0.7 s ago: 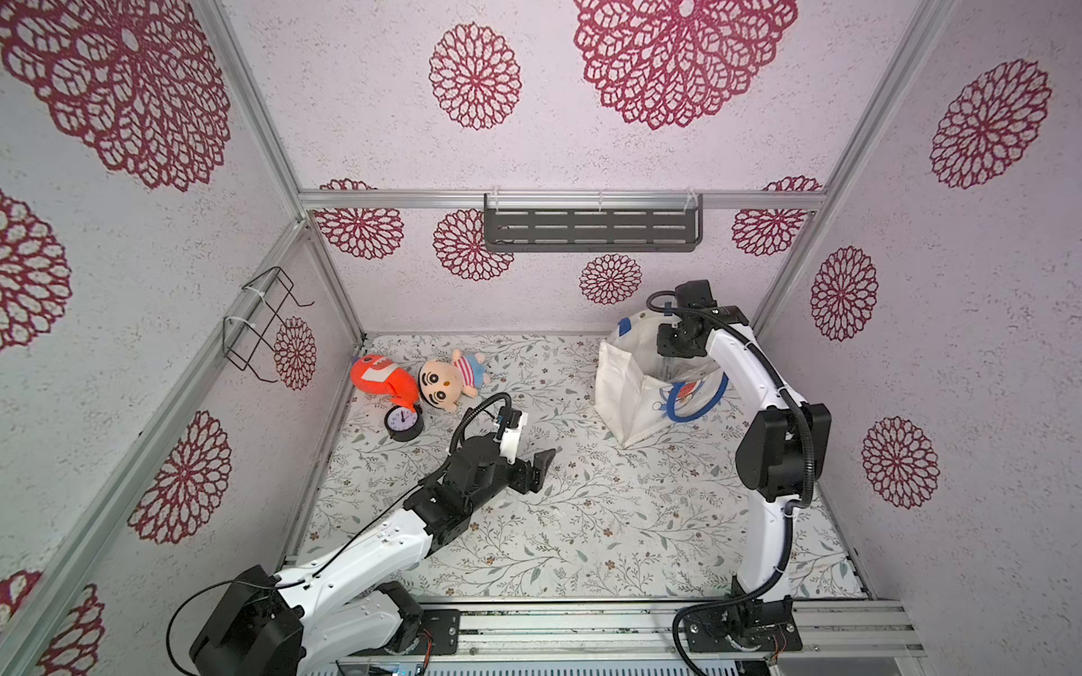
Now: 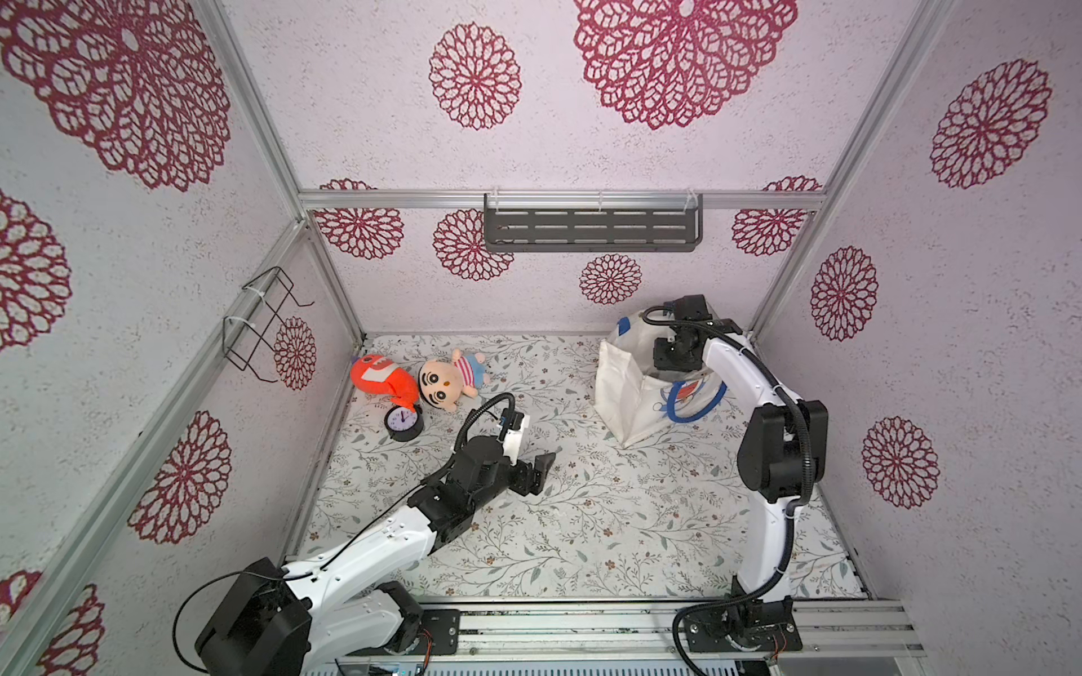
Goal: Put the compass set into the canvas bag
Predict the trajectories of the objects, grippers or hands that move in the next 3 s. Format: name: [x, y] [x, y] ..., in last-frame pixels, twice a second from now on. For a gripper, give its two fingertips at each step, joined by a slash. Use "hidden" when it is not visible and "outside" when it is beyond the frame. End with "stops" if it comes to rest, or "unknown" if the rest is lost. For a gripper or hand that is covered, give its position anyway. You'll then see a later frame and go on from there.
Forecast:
robot's left gripper: [520, 441]/[553, 456] [520, 442]/[554, 456] [522, 438]/[556, 453] [517, 436]/[550, 450] [503, 429]/[537, 440] [490, 428]/[525, 435] [389, 412]/[435, 401]
robot's right gripper: [658, 361]/[672, 362] [653, 356]/[673, 358] [698, 333]/[727, 336] [731, 443]/[772, 457] [730, 447]/[769, 462] [712, 436]/[750, 446] [708, 425]/[752, 436]

